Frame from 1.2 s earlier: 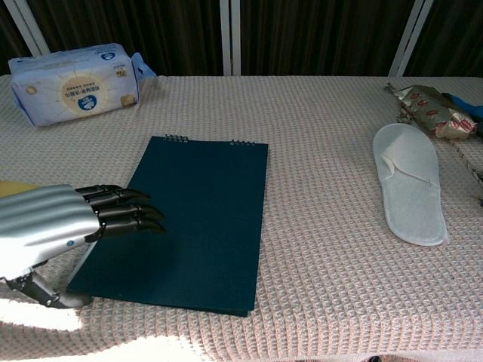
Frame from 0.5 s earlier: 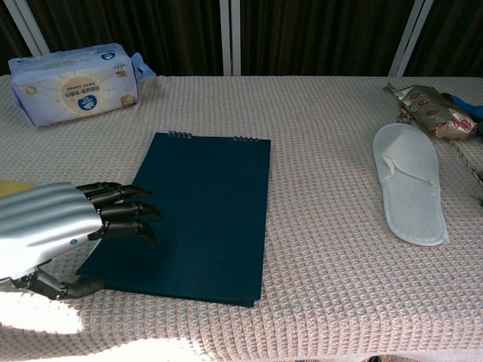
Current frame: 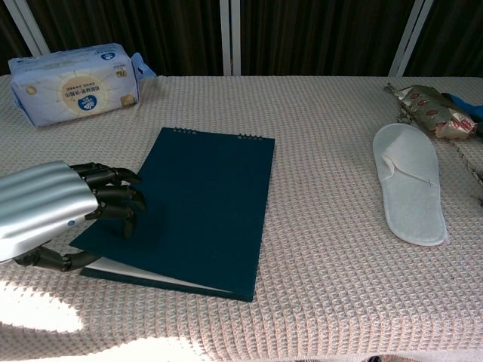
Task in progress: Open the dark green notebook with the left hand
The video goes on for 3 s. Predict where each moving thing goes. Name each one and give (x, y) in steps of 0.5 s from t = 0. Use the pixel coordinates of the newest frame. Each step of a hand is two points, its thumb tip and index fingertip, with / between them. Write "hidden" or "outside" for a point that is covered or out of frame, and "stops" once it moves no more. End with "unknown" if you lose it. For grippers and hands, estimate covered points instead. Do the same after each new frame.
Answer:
dark green notebook: (188, 216) (189, 217) (194, 201) (200, 170) (203, 157) (201, 181) (199, 195)
left robot hand: (99, 255)/(127, 236) (112, 220)/(123, 217) (151, 117)/(158, 117) outside outside outside (152, 58)/(157, 6)

